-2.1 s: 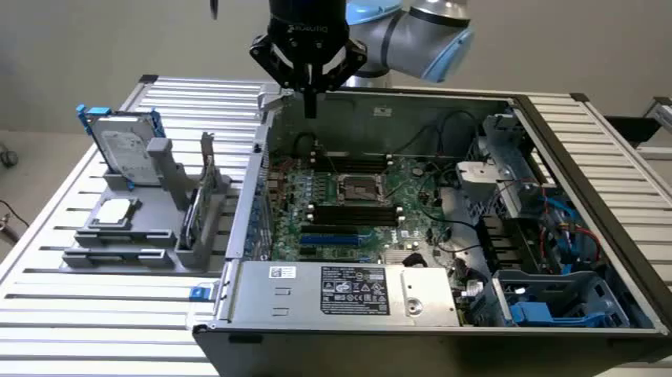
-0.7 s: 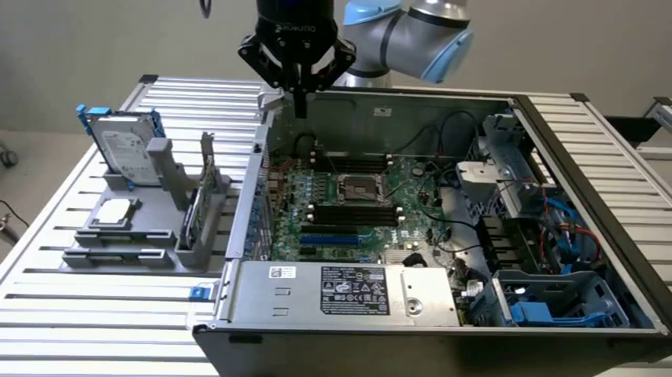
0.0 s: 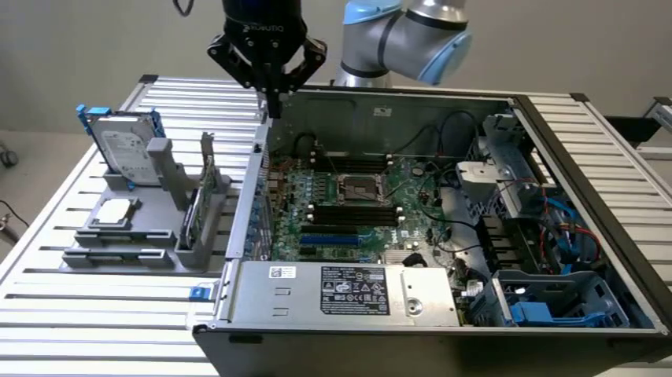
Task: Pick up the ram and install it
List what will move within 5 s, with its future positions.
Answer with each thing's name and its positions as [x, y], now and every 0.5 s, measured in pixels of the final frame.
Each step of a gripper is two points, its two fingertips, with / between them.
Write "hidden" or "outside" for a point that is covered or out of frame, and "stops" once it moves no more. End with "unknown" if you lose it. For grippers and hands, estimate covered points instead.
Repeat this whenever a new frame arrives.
gripper: [275, 113]/[275, 113] [257, 114]/[256, 114] [238, 116]/[238, 116] [220, 119]/[219, 119] [201, 122]/[200, 122] [182, 125]/[182, 125] [163, 129]/[163, 129] [144, 132]/[143, 132] [125, 135]/[124, 135] [106, 139]/[106, 139] [87, 142]/[87, 142]

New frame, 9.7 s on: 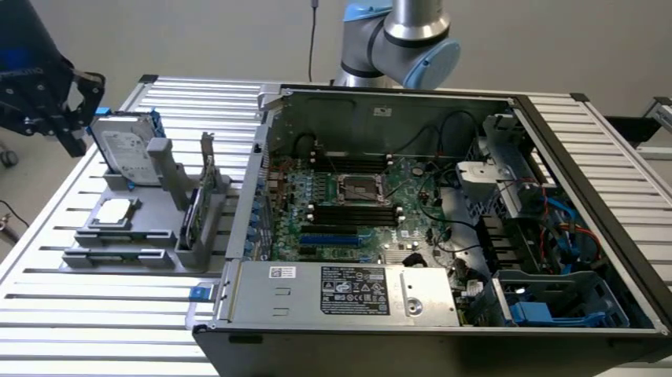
gripper: [79, 150]/[79, 150] [79, 151]/[78, 152] [78, 153]/[78, 153] [77, 154]/[77, 154] [77, 155]/[76, 155] [76, 157]/[76, 157] [76, 158]/[75, 159] [76, 160]/[75, 160] [75, 162]/[75, 162] stops

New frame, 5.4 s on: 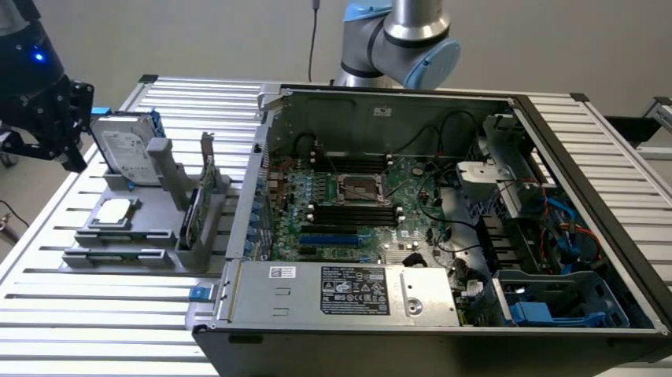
gripper: [76, 167]/[76, 168] [76, 169]/[76, 169] [76, 171]/[76, 171] [78, 173]/[78, 173] [81, 175]/[80, 176] [84, 174]/[74, 185] [87, 177]/[75, 192] [89, 183]/[78, 198] [92, 189]/[81, 204] [92, 197]/[82, 213] [94, 205]/[83, 220]

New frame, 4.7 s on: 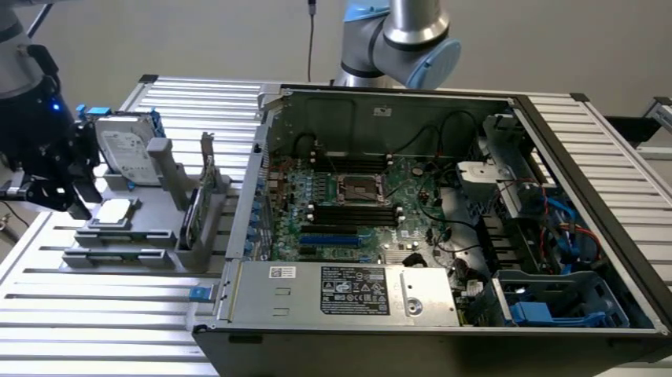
gripper: [93, 200]/[83, 216] [94, 207]/[84, 223] [97, 213]/[87, 229] [99, 218]/[89, 234] [102, 223]/[93, 239] [105, 227]/[96, 243] [107, 230]/[98, 246] stops

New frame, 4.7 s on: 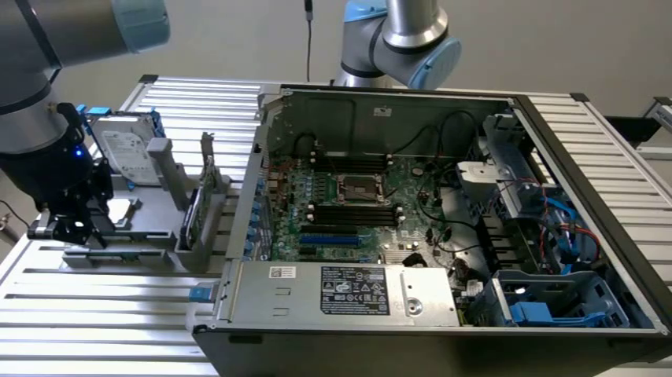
gripper: [106, 231]/[98, 247] [109, 235]/[101, 250] [111, 238]/[103, 254] [114, 242]/[106, 257] [117, 244]/[109, 260] [118, 248]/[110, 264] [120, 248]/[112, 264] [119, 251]/[114, 261] stops

